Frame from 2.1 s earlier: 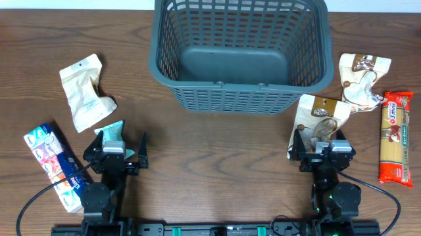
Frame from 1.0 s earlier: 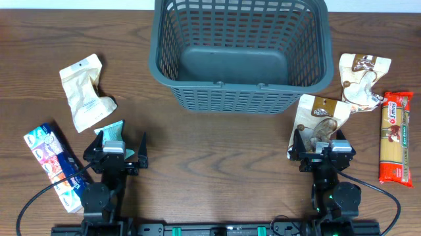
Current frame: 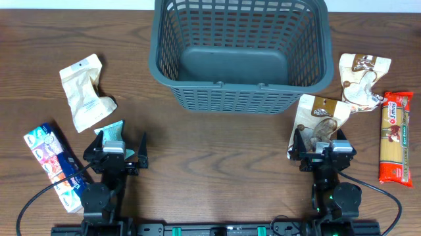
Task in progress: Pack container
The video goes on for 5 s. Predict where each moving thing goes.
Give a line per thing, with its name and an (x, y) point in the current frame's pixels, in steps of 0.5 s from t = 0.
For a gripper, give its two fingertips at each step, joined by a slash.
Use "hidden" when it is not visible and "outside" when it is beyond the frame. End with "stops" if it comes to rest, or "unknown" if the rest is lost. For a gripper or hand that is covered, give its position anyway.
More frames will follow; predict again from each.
cream and brown printed pouch: (317, 129) (317, 129) (317, 129) (317, 129) (317, 129) (317, 129) (317, 128) (317, 127) (344, 96) (371, 50) (339, 18)
robot's right gripper: (298, 130)/(334, 131) (324, 126)/(365, 130) (333, 135)/(376, 145) (339, 100)/(378, 111) (317, 118)/(350, 127) (306, 122)/(336, 130) (309, 125)/(326, 130) (314, 125)/(318, 126) (361, 93)/(365, 95) (398, 24)/(403, 26) outside

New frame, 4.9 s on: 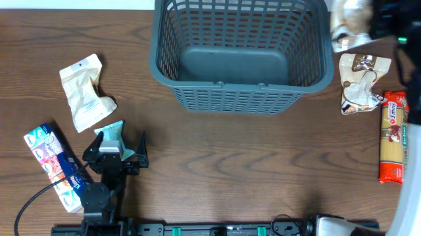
cream and brown printed pouch: (357, 17) (268, 24) (241, 66) (237, 71) stops
robot's right gripper: outside (259, 8)/(262, 4) (235, 67)/(236, 63) (231, 81)/(243, 54) outside (396, 42)/outside (367, 72)/(399, 80) (352, 86)/(380, 94) (347, 81)/(375, 87) (342, 85)/(366, 89) (348, 88)/(348, 88)

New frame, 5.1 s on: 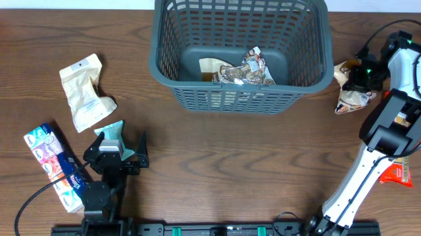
cream and brown printed pouch: (356, 85) (376, 34) (276, 23) (263, 39) (249, 55) (238, 68) stops
robot's right gripper: (345, 88)/(346, 88) (375, 13)/(375, 13) (268, 23)/(268, 23) (241, 50)/(241, 50) (236, 78)/(240, 50) (317, 22)/outside outside (408, 121)/outside (385, 129)/(415, 141) (377, 132)/(406, 141) (379, 133)/(406, 141)

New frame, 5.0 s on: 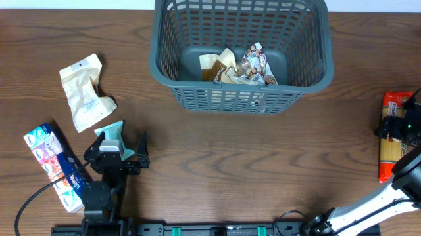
red-ended spaghetti pack: (395, 138) (392, 135) (384, 111) (386, 28) (292, 21) (243, 33) (244, 58) (244, 71) stops
robot's left gripper: (105, 133)/(141, 134) (105, 133)/(141, 134) (106, 133)/(141, 134) (106, 133)/(141, 134) (106, 134)/(141, 133) (106, 134)/(141, 133) (106, 134)/(141, 133) (106, 134)/(141, 133) (95, 147)/(130, 141) (49, 145)/(94, 132) (74, 142)/(113, 135)
robot's right gripper: (379, 133)/(406, 141) (387, 135)/(396, 137) (372, 116)/(376, 117) outside outside (236, 39)/(237, 35) (247, 59)/(249, 54) (245, 72)/(254, 44) outside (373, 34)/(404, 46) (327, 70)/(353, 80)

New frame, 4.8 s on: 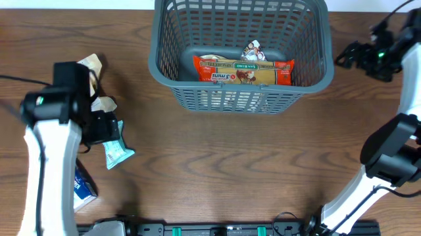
small teal packet: (114, 144) (114, 144) (114, 144) (114, 144) (114, 144) (115, 145) (124, 139) (157, 98) (191, 57) (213, 29) (198, 46)
robot's left gripper: (67, 143)/(108, 135) (79, 126)/(114, 113) (89, 157)/(120, 141) (91, 152)/(120, 136) (98, 153)/(127, 140) (112, 150)/(118, 147) (117, 149)/(122, 147) (94, 49)/(101, 48) (177, 3)/(183, 5) (194, 32)/(197, 37) (178, 29)/(195, 52)
robot's right gripper: (336, 63)/(362, 73) (329, 74)/(356, 83) (331, 76)/(360, 83) stops

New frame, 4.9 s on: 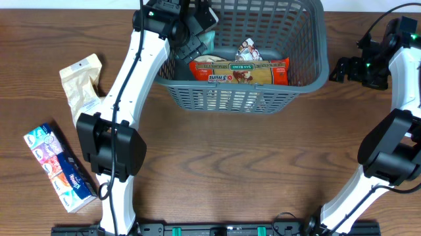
plain beige pouch: (86, 92) (86, 92) (86, 92) (86, 92) (86, 92) (85, 87) (83, 79) (81, 72) (120, 62) (171, 51) (221, 40)
robot's left gripper: (179, 28)/(195, 51) (162, 5)/(187, 32) (4, 34)/(51, 30) (42, 73)/(75, 57) (64, 93)/(92, 78) (74, 104)/(101, 91) (87, 104)/(99, 98) (84, 90)/(89, 88) (106, 26)/(114, 26) (197, 22)/(200, 29) (217, 35)/(218, 41)

